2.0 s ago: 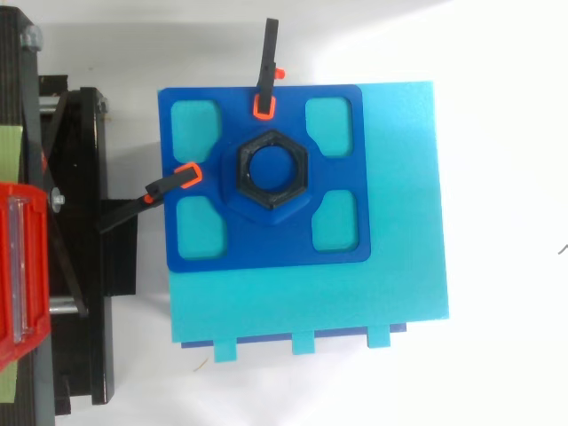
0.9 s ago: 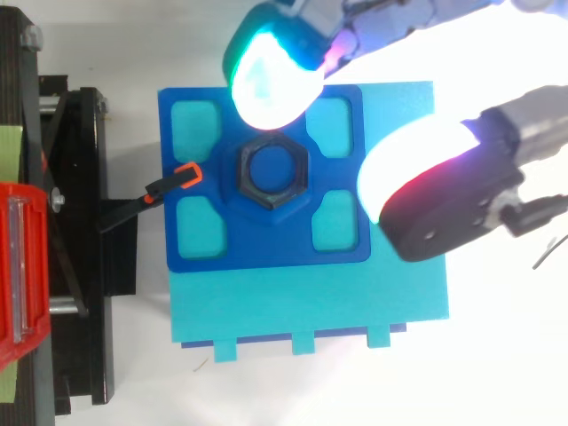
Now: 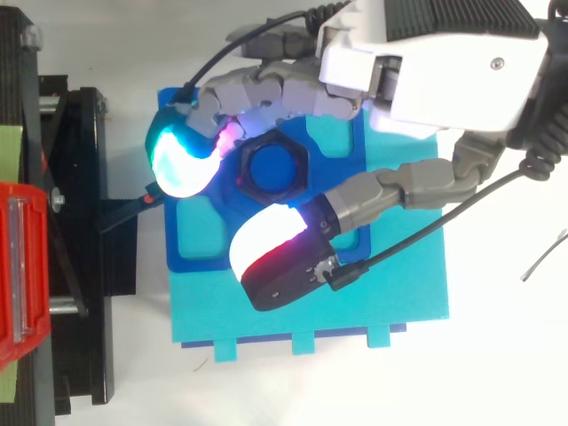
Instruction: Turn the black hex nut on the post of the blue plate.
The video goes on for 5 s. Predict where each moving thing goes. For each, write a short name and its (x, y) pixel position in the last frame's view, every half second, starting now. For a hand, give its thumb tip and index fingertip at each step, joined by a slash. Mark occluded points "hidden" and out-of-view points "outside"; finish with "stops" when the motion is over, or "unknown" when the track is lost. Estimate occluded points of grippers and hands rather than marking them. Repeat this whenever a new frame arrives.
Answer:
robot hand: (241, 271)/(181, 185) (270, 220)/(222, 146) (274, 208)/(225, 132) (258, 223)/(209, 148) (271, 231)/(218, 159) (286, 221)/(228, 153) (323, 177)/(274, 113) (326, 151)/(266, 75) (273, 225)/(216, 146) (250, 290)/(194, 208) (258, 287)/(197, 214)

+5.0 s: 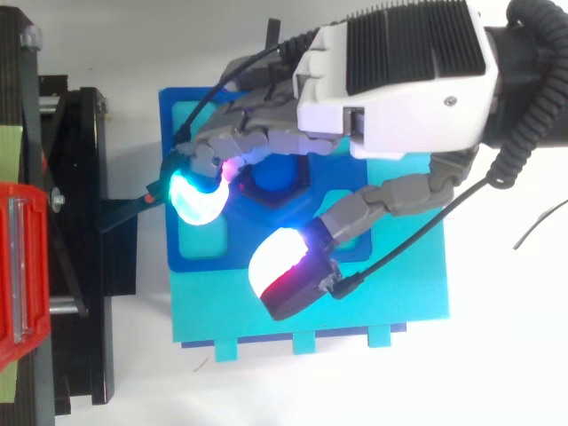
robot hand: (258, 287)/(197, 214) (279, 246)/(218, 178) (295, 209)/(236, 139) (300, 193)/(237, 121) (273, 244)/(208, 166) (270, 292)/(207, 213) (281, 280)/(217, 213) (293, 246)/(228, 183) (304, 211)/(237, 146) (315, 176)/(256, 106) (291, 215)/(225, 137)

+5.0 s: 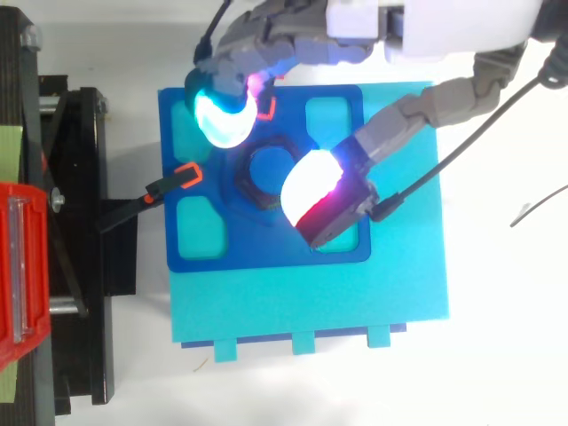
robot hand: (291, 215)/(225, 137) (260, 293)/(197, 206) (274, 277)/(213, 198) (287, 248)/(225, 174) (305, 204)/(246, 132) (304, 192)/(246, 115) (274, 243)/(211, 157) (262, 267)/(200, 180) (270, 256)/(211, 173) (278, 241)/(221, 161) (286, 208)/(227, 128)

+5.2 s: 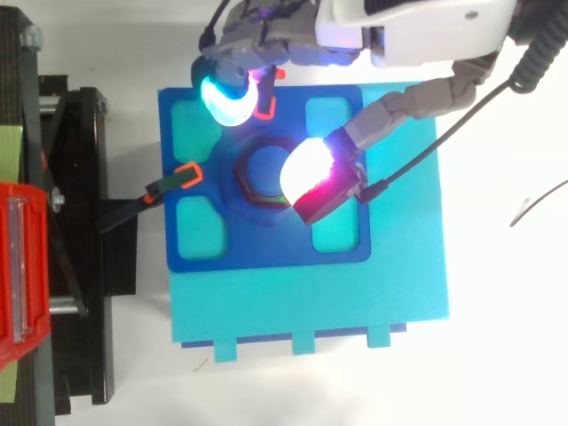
robot hand: (289, 194)/(230, 115) (270, 242)/(205, 156) (265, 280)/(202, 194) (267, 271)/(205, 185) (274, 259)/(213, 176) (280, 243)/(219, 162) (289, 227)/(228, 149) (295, 214)/(234, 138) (304, 198)/(243, 124) (294, 205)/(231, 127) (271, 244)/(206, 162)

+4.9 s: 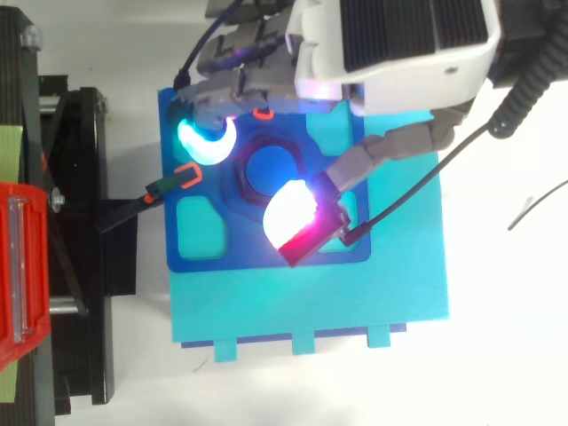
robot hand: (273, 237)/(208, 154) (263, 272)/(199, 190) (274, 248)/(214, 168) (287, 218)/(227, 142) (286, 205)/(227, 127) (272, 217)/(214, 133) (252, 268)/(197, 181) (264, 276)/(210, 192) (280, 242)/(226, 160) (295, 210)/(242, 129) (293, 198)/(239, 116)

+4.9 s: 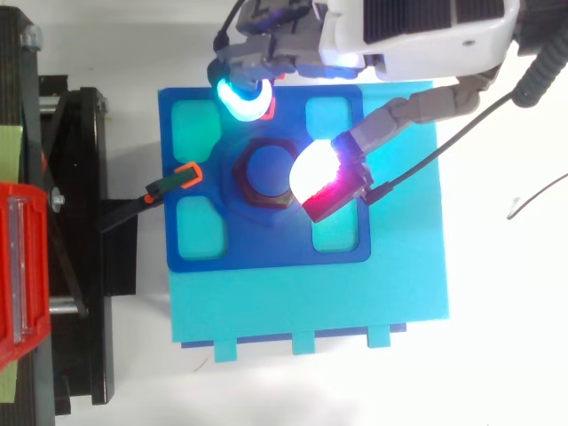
robot hand: (299, 193)/(246, 112) (270, 219)/(212, 130) (259, 276)/(200, 182) (262, 290)/(204, 198) (272, 264)/(216, 175) (282, 230)/(223, 143) (286, 242)/(211, 157) (290, 255)/(200, 171) (290, 263)/(192, 184) (284, 263)/(189, 196) (278, 263)/(187, 207)

